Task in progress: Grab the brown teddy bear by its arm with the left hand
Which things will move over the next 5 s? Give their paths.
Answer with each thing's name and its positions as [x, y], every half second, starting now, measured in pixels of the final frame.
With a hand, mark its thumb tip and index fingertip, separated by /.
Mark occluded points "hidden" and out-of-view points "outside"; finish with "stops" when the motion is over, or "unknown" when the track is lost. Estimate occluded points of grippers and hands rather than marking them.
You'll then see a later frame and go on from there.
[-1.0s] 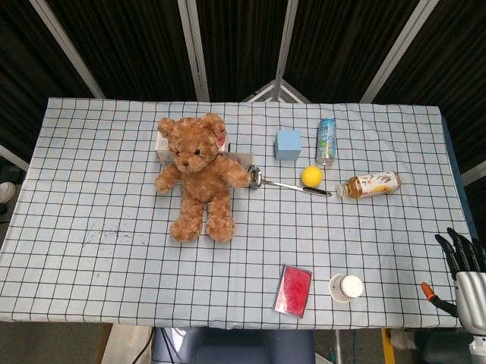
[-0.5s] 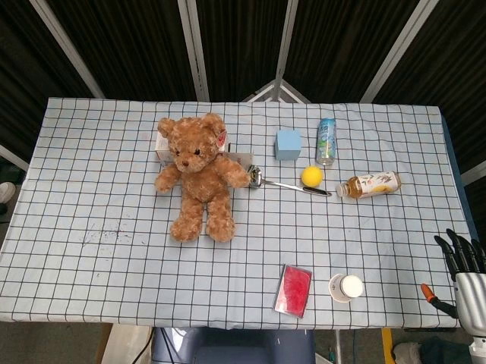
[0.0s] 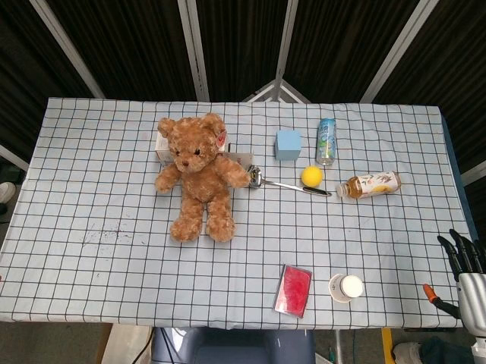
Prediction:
left robot hand: outside [65, 248]/[52, 209] [120, 211]/[109, 178] [153, 195]/[141, 168] [167, 193]/[156, 168] [177, 190]/[166, 168] [172, 184]/[163, 170] [173, 180]/[165, 167] [174, 177]/[165, 161] [164, 180]/[156, 166] [166, 178]/[157, 163]

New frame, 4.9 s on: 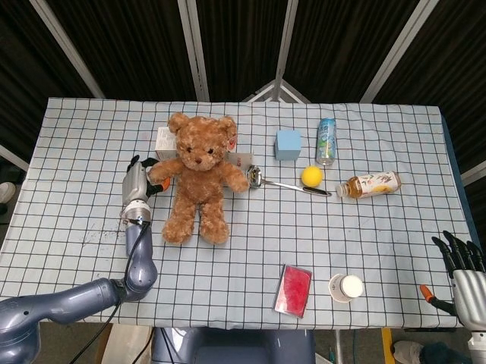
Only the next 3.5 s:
brown teddy bear: [199, 175] [191, 176] [192, 175] [187, 176] [190, 176] [188, 176] [183, 177] [188, 177]
left robot hand: [169, 177]/[159, 162] [160, 178]/[152, 163] [162, 177]/[153, 162] [156, 177]/[147, 162] [160, 177]/[150, 162] [163, 183]/[151, 161] [166, 190]/[149, 155] [169, 190]/[149, 147]

